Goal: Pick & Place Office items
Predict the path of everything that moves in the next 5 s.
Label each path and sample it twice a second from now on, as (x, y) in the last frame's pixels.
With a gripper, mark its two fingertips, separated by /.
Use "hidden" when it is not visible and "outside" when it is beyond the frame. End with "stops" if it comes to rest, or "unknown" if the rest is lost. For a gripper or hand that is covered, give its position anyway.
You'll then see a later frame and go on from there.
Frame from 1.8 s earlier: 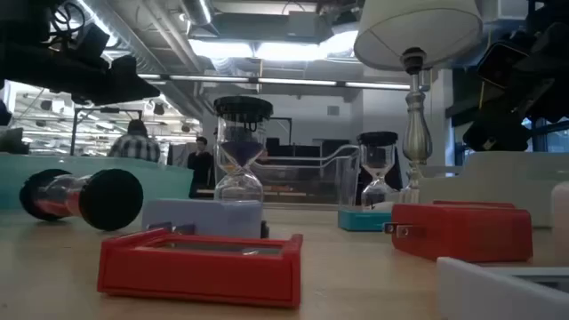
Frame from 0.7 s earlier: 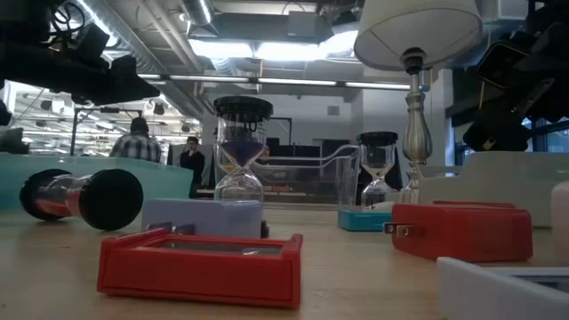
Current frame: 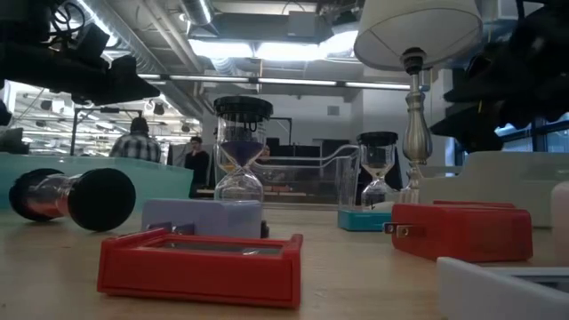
robot's left gripper: (143, 97)/(159, 94) (143, 97)/(159, 94) (141, 97)/(158, 94) (141, 97)/(158, 95) (141, 99)/(158, 97) (140, 109)/(156, 110) stops
robot's right gripper: (442, 100)/(428, 131) (415, 112)/(418, 134) (412, 102)/(418, 124) (411, 66)/(415, 84) (508, 45)/(511, 86) outside outside outside outside outside outside

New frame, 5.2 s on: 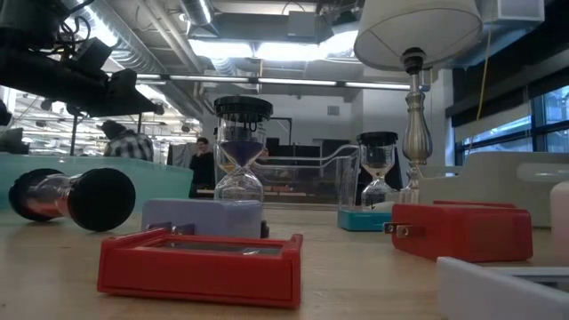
robot's right gripper: outside outside (517, 126)/(525, 123) (461, 155)/(472, 152) (453, 184)/(462, 181) (455, 197)/(464, 191) (458, 180)/(469, 172) (445, 134)/(448, 137) (500, 71)/(494, 105) outside outside

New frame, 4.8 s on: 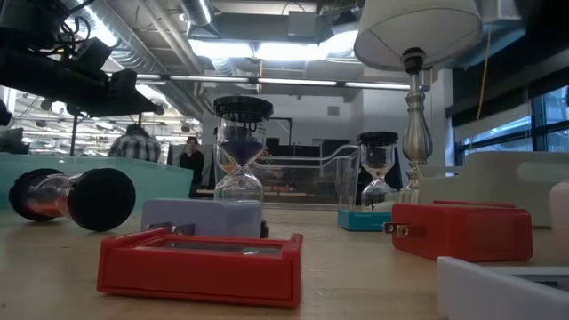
lavender wall charger: hidden hidden hidden hidden (505, 80) (490, 105) (490, 148) hidden hidden hidden hidden
robot's right gripper: outside outside outside outside (483, 90)/(492, 96) (464, 110)/(475, 111) (482, 161)/(494, 159) (469, 189)/(481, 188) (461, 189)/(475, 188) (464, 172)/(485, 170) (410, 66)/(423, 86)

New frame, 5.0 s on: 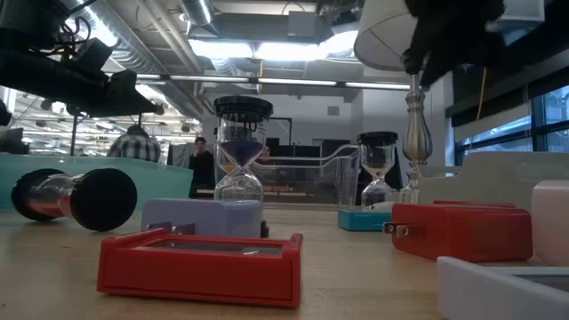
red wall charger: (461, 233) (461, 233) (461, 233) (461, 233) (456, 233) (453, 232) (450, 232) (449, 232) (449, 232) (444, 231) (437, 231)
pink wall charger: (551, 223) (551, 223) (551, 223) (551, 223) (532, 239) (527, 239) (523, 239) (533, 240) (541, 241) (544, 241) (547, 240)
robot's right gripper: (410, 66)/(423, 86) outside/(473, 55) outside/(492, 102) outside/(528, 95) outside/(505, 183) outside/(481, 163) outside/(465, 209) outside/(486, 216) outside/(506, 241) outside/(517, 267) outside/(526, 257)

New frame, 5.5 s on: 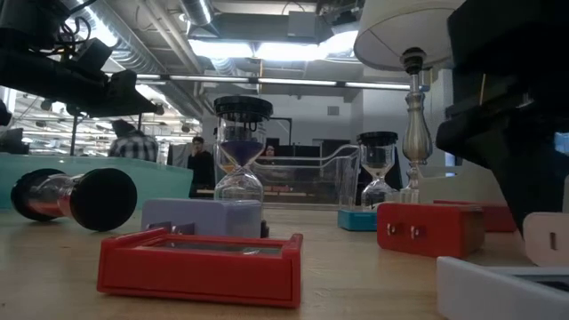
pink wall charger: (549, 240) (536, 199) (523, 157) (515, 132) hidden hidden hidden hidden hidden hidden hidden
robot's right gripper: outside/(549, 261) (527, 51)/(481, 79) (479, 88)/(484, 88) (502, 177)/(507, 170) (482, 188)/(485, 185) (474, 187)/(479, 184) (461, 124)/(470, 129) outside outside outside outside

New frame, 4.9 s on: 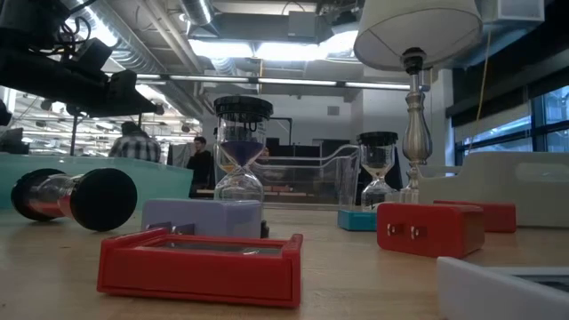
robot's right gripper: outside outside outside (503, 129)/(516, 118) (478, 178)/(488, 169) (473, 179)/(487, 167) (466, 131)/(477, 122) (388, 41)/(362, 69) (423, 142)/(367, 145) (457, 194)/(382, 184) (467, 191)/(382, 186)

